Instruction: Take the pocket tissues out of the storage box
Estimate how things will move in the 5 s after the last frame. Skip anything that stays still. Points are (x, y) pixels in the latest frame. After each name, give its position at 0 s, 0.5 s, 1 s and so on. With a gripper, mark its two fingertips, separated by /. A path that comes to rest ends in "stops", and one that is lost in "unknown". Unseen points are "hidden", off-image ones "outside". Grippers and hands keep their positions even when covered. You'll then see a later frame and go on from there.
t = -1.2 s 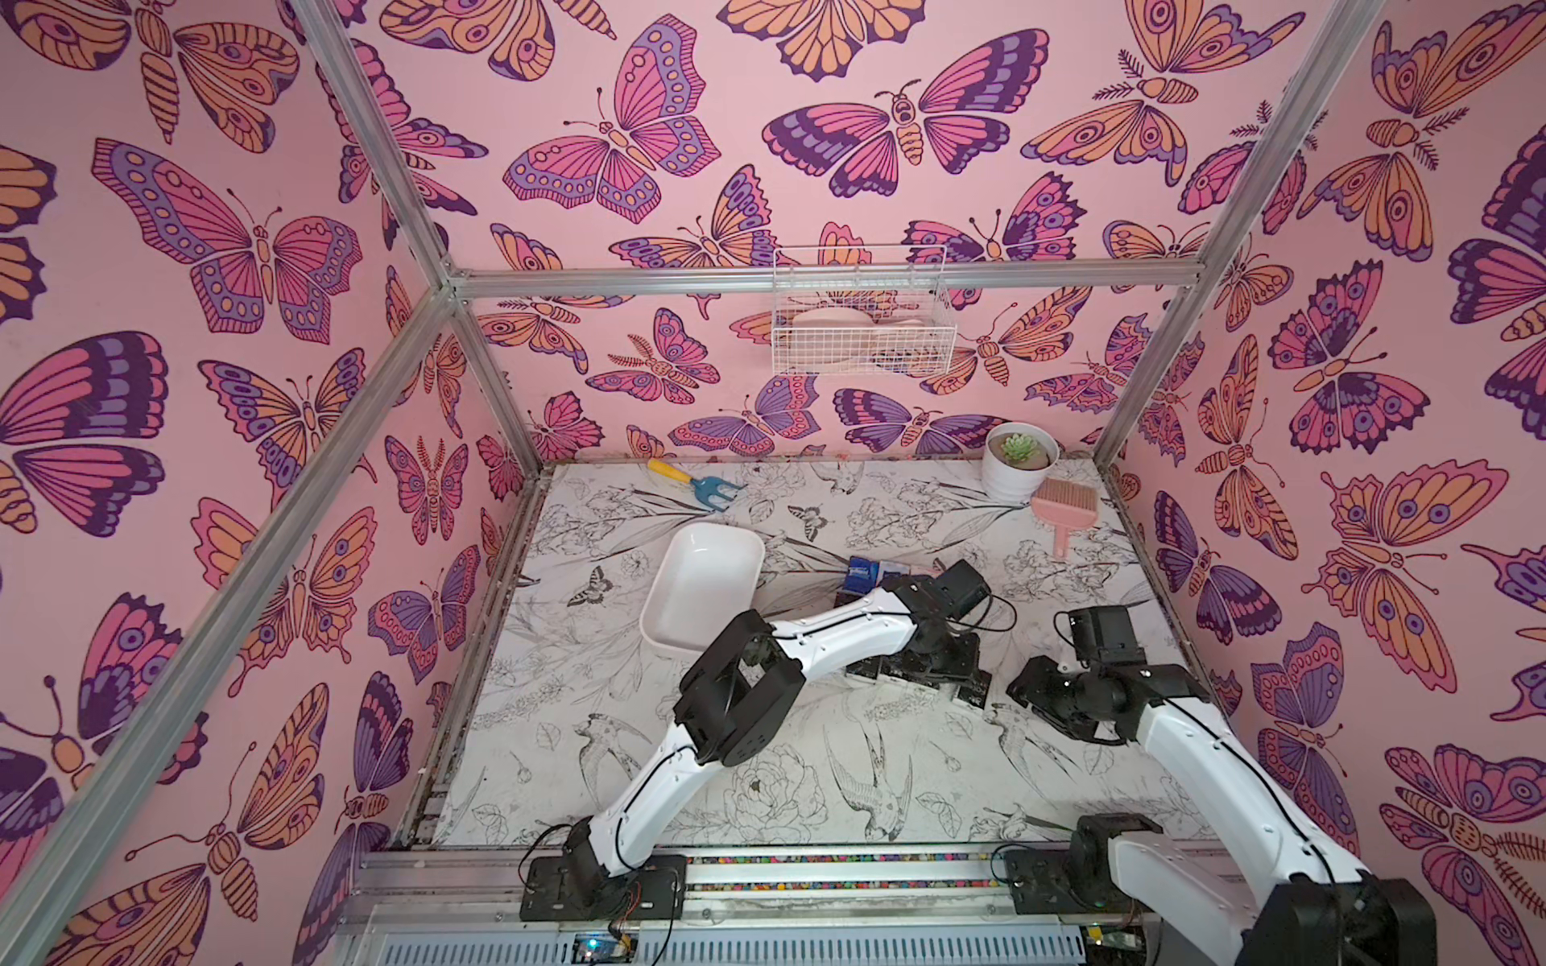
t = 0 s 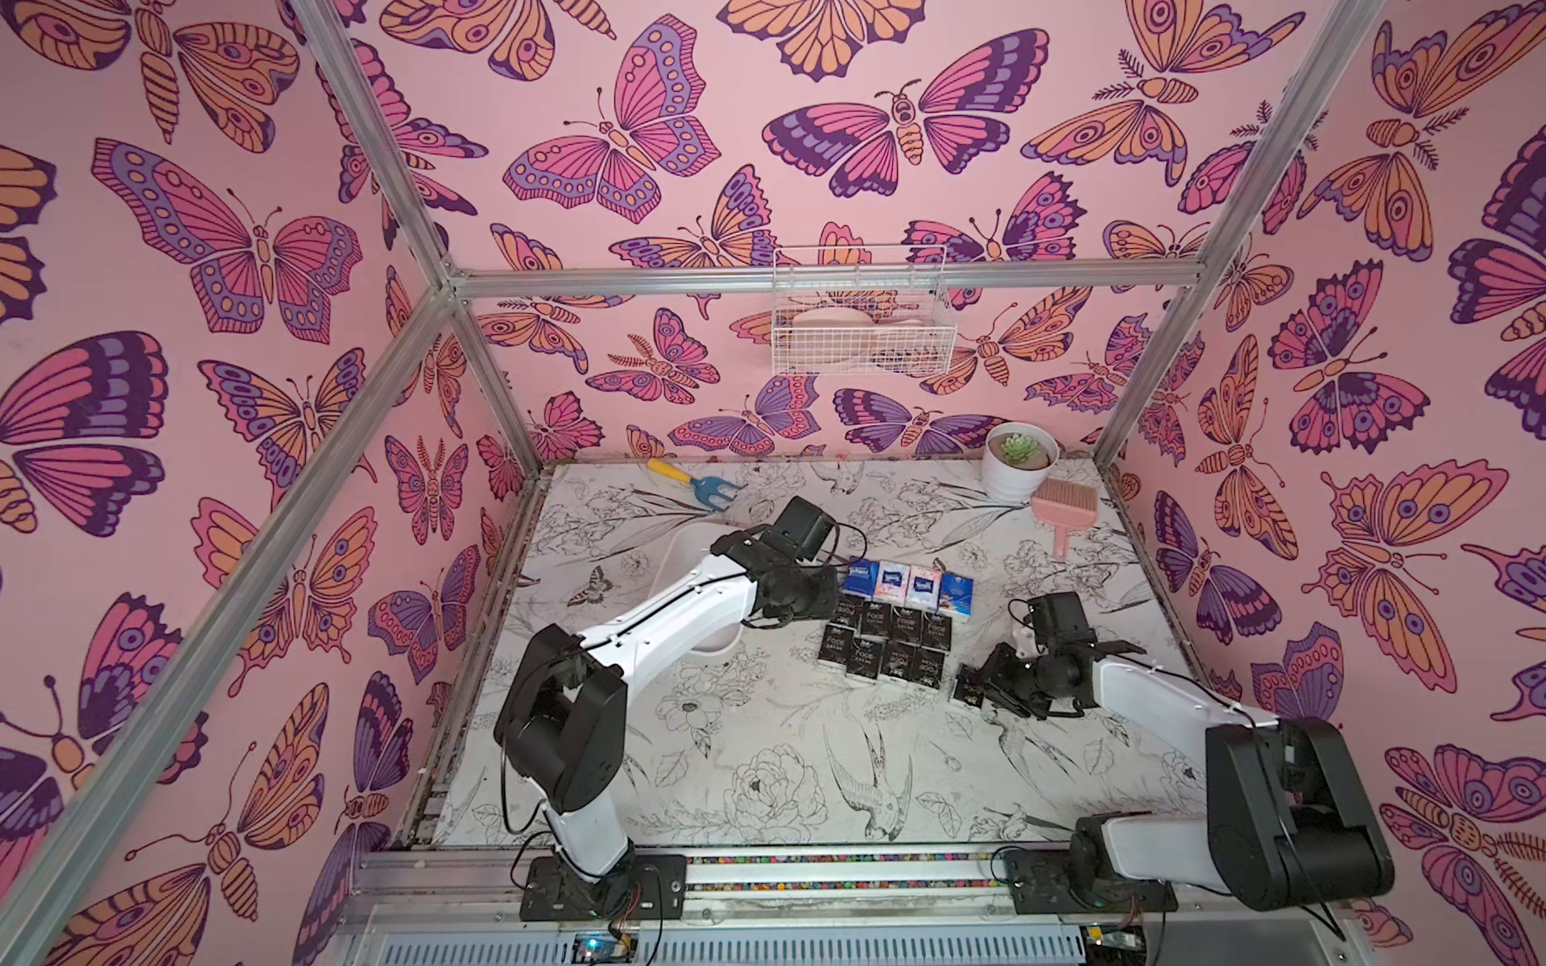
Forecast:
left gripper: (816, 621)/(824, 601) (807, 623)/(814, 606) (800, 623)/(807, 606) (749, 606)/(764, 594) (698, 589)/(720, 582) (648, 578)/(683, 575) (579, 586)/(659, 575) (580, 600)/(662, 593) stops
right gripper: (969, 696)/(976, 671) (961, 683)/(971, 662) (954, 679)/(964, 659) (975, 647)/(984, 625) (996, 615)/(1004, 590) (1016, 595)/(1023, 569) (1026, 617)/(1035, 595) stops

